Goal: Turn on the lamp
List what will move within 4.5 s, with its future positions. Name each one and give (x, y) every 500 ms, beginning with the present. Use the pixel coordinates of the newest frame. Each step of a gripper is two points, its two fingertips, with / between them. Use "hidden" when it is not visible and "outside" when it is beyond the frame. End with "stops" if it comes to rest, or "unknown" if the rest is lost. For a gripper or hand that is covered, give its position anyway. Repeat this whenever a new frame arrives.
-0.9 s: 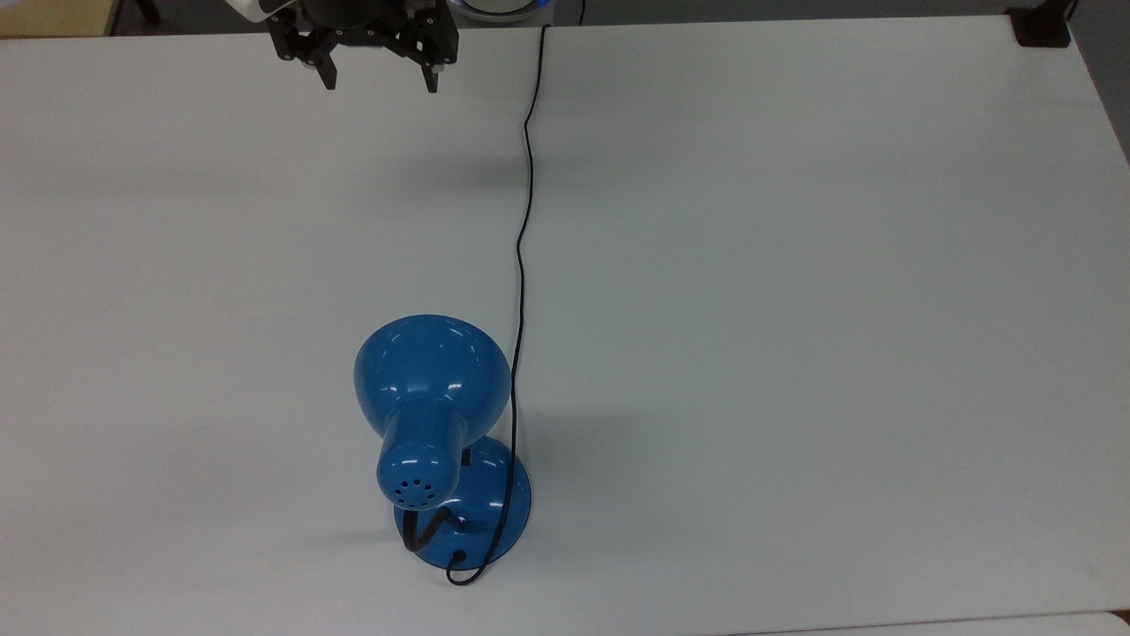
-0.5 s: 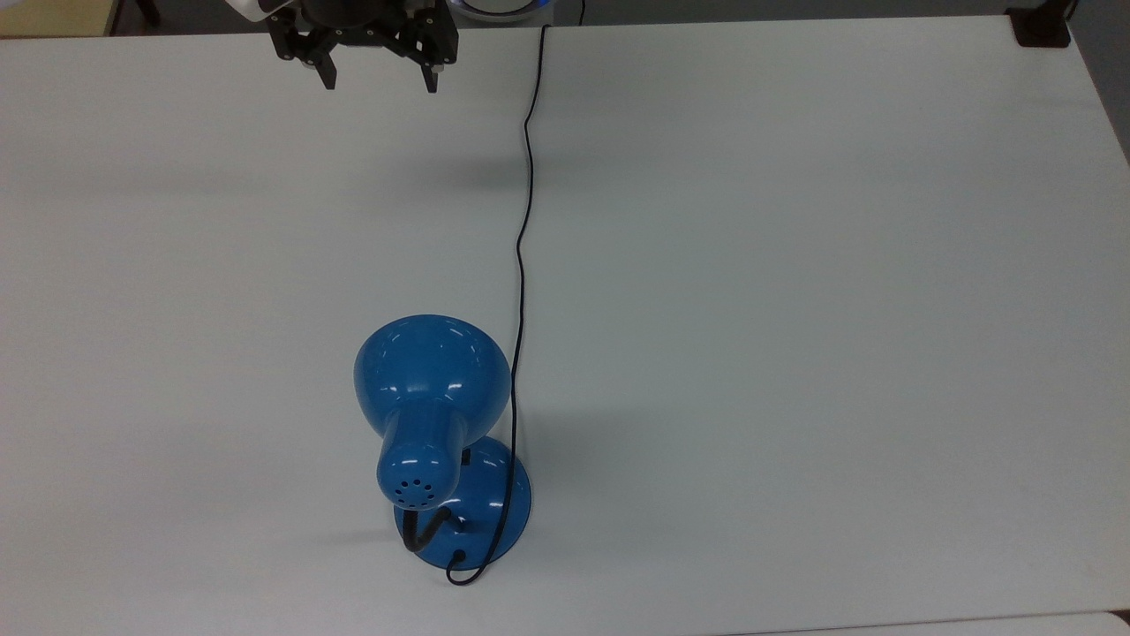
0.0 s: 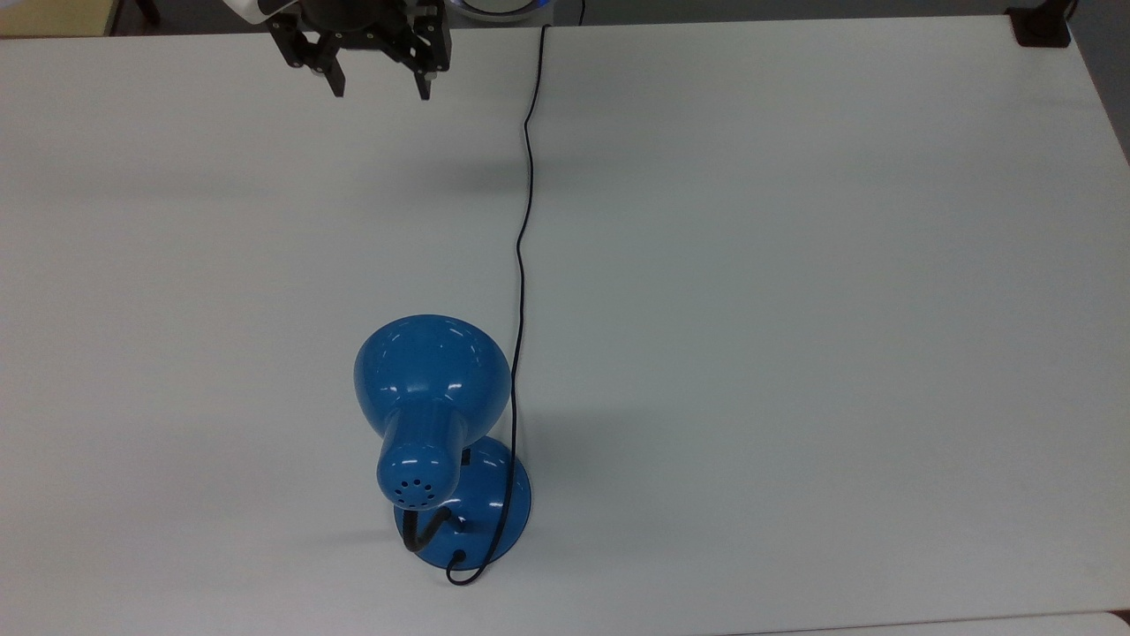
gripper: (345, 93)/(426, 95) (400, 193)/(407, 193) (425, 301)/(425, 301) (437, 395)/(437, 395) (454, 462)/(455, 462) (463, 471)/(463, 471) (467, 475)/(467, 475) (472, 484)/(472, 484) (469, 357)/(469, 357) (393, 155)/(439, 157)

